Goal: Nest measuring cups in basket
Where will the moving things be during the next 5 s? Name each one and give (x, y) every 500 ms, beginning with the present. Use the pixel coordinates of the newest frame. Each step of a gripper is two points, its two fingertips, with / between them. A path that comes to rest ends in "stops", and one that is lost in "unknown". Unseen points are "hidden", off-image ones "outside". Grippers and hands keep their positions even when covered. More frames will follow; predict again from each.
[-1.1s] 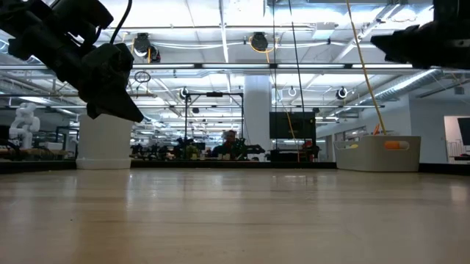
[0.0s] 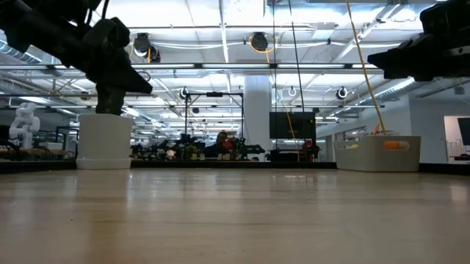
robot's left gripper: (152, 92)/(153, 90) (143, 59)/(143, 59) (134, 61)/(134, 61) (130, 70)/(130, 70) (119, 59)/(119, 59) (118, 67)/(118, 67) stops

